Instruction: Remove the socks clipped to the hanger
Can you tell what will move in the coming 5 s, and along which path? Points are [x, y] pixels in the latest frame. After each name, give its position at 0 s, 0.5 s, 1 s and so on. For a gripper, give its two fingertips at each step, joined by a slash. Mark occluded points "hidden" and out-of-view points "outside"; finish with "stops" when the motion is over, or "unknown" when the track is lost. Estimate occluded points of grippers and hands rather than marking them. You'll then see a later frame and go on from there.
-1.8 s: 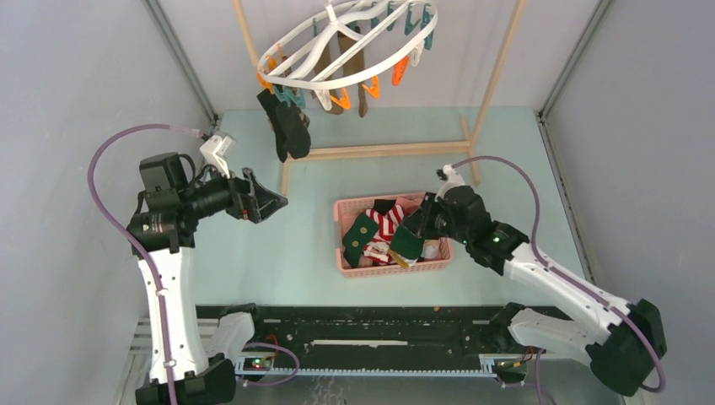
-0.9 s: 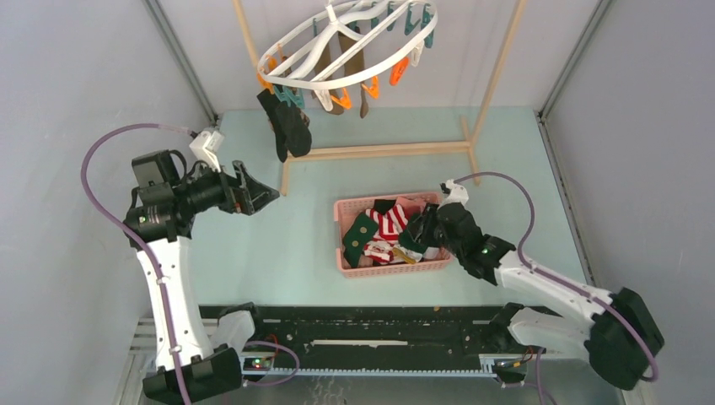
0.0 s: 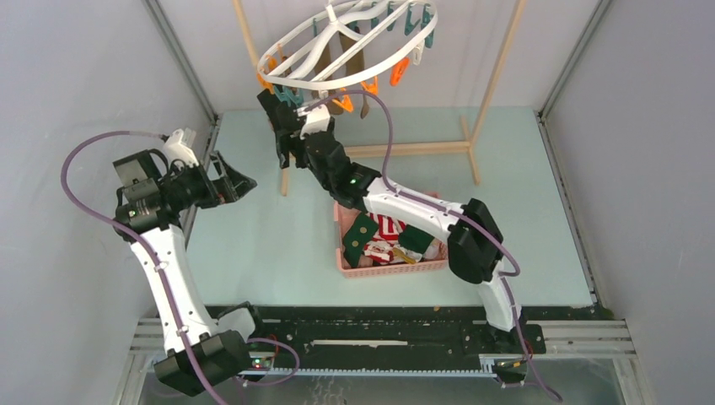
dark grey sock: [294, 130] [292, 130] [298, 136] [313, 150] [351, 163] [346, 162] [317, 159] [305, 158] [308, 166] stops
dark grey sock: [277, 124] [277, 123] [281, 129] [281, 150] [300, 170] [302, 157] [288, 148] stops
robot's left gripper: [228, 187]/[254, 181] [225, 192]/[251, 186] [229, 191]/[253, 187] [247, 193]/[270, 195] [265, 192]/[286, 200] [275, 181]/[294, 189] [281, 176]/[298, 185] [292, 181]/[305, 190] [301, 184]/[301, 184] stops
robot's right gripper: [281, 143]/[311, 135] [288, 134]/[302, 129] [291, 153]/[291, 153] [307, 151]/[307, 151] [357, 165]/[357, 165] [341, 174]/[341, 174] [307, 165]/[307, 165] [296, 168]/[296, 168] [298, 162]/[304, 160] [307, 122]/[327, 123] [300, 107]/[324, 106]

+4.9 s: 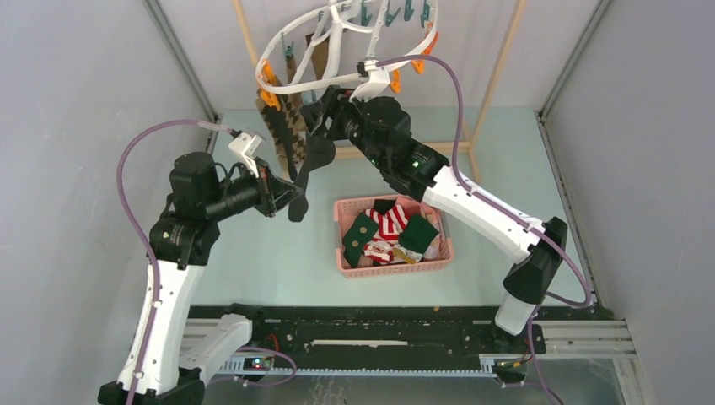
dark grey sock: [311, 164] [309, 164] [308, 164] [308, 164] [307, 164] [307, 164] [306, 162] [307, 162] [307, 162] [307, 162] [300, 208]
robot's left gripper: [303, 189]/[303, 189] [302, 190]/[302, 190] [302, 193]/[302, 193] [301, 195]/[301, 195] [299, 196]/[299, 196] [299, 196]/[299, 196] [300, 198]/[300, 198] [301, 198]/[301, 198] [303, 198]/[303, 198] [303, 198]/[303, 198] [302, 206]/[302, 206]
robot's right gripper: [300, 109]/[324, 108] [294, 110]/[316, 107] [299, 102]/[313, 101] [301, 95]/[310, 95] [306, 99]/[315, 99] [299, 99]/[323, 100] [300, 97]/[327, 99] [293, 93]/[319, 95] [291, 103]/[314, 101] [303, 97]/[309, 97] [304, 97]/[310, 97]

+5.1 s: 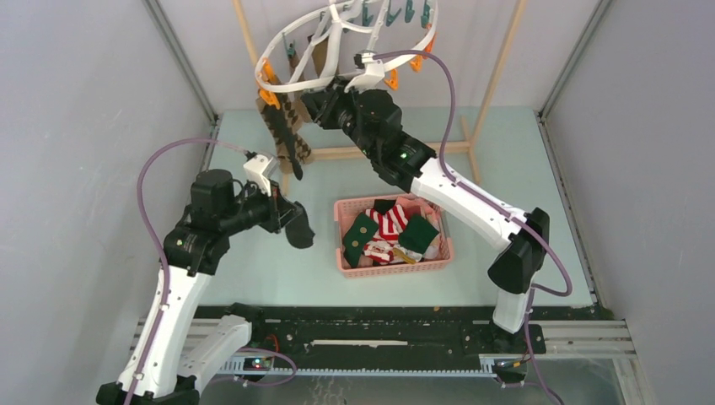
dark grey sock: [297, 225] [304, 217] [302, 224] [303, 227] [316, 227] [332, 227] [347, 227] [363, 227] stops
dark grey sock: [289, 144] [297, 149] [302, 153] [300, 149] stops
robot's left gripper: [301, 208]/[301, 208] [299, 211]/[299, 211] [299, 210]/[299, 210] [301, 216]/[301, 216] [290, 205]/[312, 222] [266, 194]/[293, 203] [253, 194]/[279, 194] [253, 191]/[277, 190] [247, 191]/[271, 188] [242, 191]/[265, 186] [242, 194]/[264, 188]
robot's right gripper: [303, 97]/[309, 97] [301, 137]/[328, 134] [304, 227]/[318, 205] [292, 239]/[299, 213] [298, 231]/[298, 231] [351, 220]/[351, 220] [357, 225]/[364, 223] [357, 206]/[369, 202] [363, 225]/[363, 225] [331, 199]/[360, 190] [289, 157]/[315, 146]

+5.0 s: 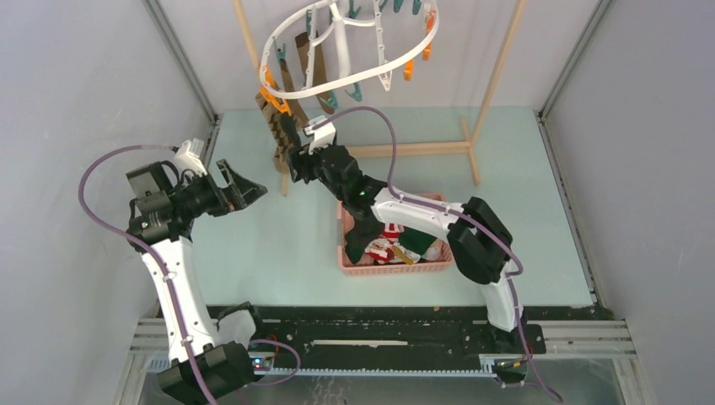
dark grey sock: [296, 149] [299, 162] [295, 182] [299, 190] [299, 192] [299, 194] [303, 185] [319, 169] [310, 173] [305, 179] [303, 180]
robot's left gripper: [242, 194]/[264, 188] [243, 194]/[264, 188] [261, 187]/[278, 186] [276, 171]/[289, 175] [286, 177]/[294, 179] [287, 174]/[296, 177] [291, 179]/[294, 180] [291, 179]/[291, 179] [291, 181]/[294, 182] [289, 176]/[297, 180] [291, 169]/[293, 174]
robot's right gripper: [289, 156]/[313, 145] [291, 158]/[291, 158] [290, 184]/[290, 184] [294, 197]/[294, 197] [294, 197]/[294, 197] [293, 199]/[293, 199] [293, 201]/[293, 199] [304, 182]/[317, 171] [308, 176]/[308, 176] [297, 186]/[297, 186] [295, 187]/[295, 187]

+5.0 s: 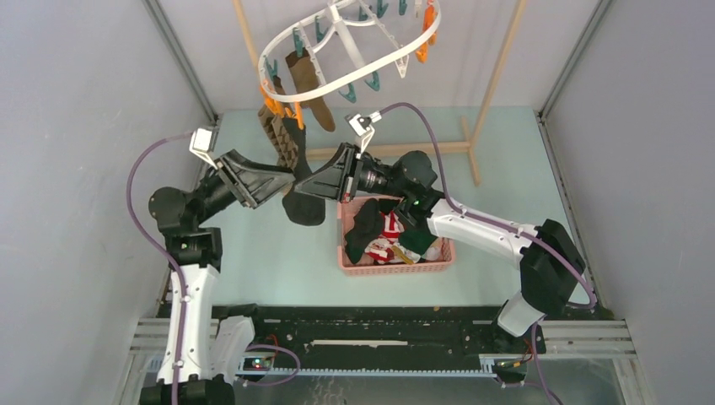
dark grey sock: [303, 180] [305, 180] [304, 182] [302, 181] [300, 182] [302, 180] [299, 186] [295, 185] [295, 184] [295, 188] [293, 203]
robot's left gripper: [291, 169]/[293, 174] [289, 172]/[295, 174] [294, 159]/[293, 157] [300, 172]/[297, 168] [299, 169]/[294, 168] [297, 170]/[297, 170] [299, 176]/[299, 176] [301, 176]/[301, 176] [301, 177]/[301, 177] stops
robot's right gripper: [294, 187]/[294, 187] [297, 189]/[297, 189] [296, 192]/[296, 192] [291, 192]/[291, 192] [286, 195]/[286, 195] [292, 197]/[296, 189] [300, 152]/[323, 147] [282, 123]/[308, 118] [280, 116]/[299, 111] [283, 114]/[299, 109] [289, 109]/[293, 108]

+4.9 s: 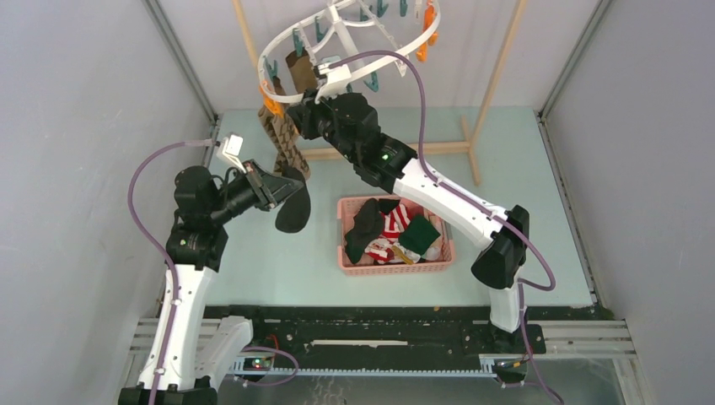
dark grey sock: [293, 202] [292, 207] [292, 213] [292, 216] [293, 215] [307, 221] [365, 222] [390, 225] [399, 229] [403, 232] [403, 233]
robot's left gripper: [301, 182]/[301, 182] [301, 190]/[301, 190] [305, 198]/[305, 198] [307, 201]/[307, 201] [307, 199]/[307, 199] [298, 188]/[308, 197] [258, 177]/[280, 175] [252, 182]/[276, 180] [243, 180]/[266, 174] [237, 181]/[262, 173] [228, 182]/[251, 171]
robot's right gripper: [290, 109]/[293, 108] [283, 142]/[312, 131] [296, 222]/[306, 192] [288, 232]/[294, 198] [291, 233]/[293, 214] [296, 222]/[296, 222] [369, 216]/[369, 216] [390, 235]/[407, 236] [400, 222]/[419, 225] [403, 229]/[404, 229] [377, 211]/[406, 208]

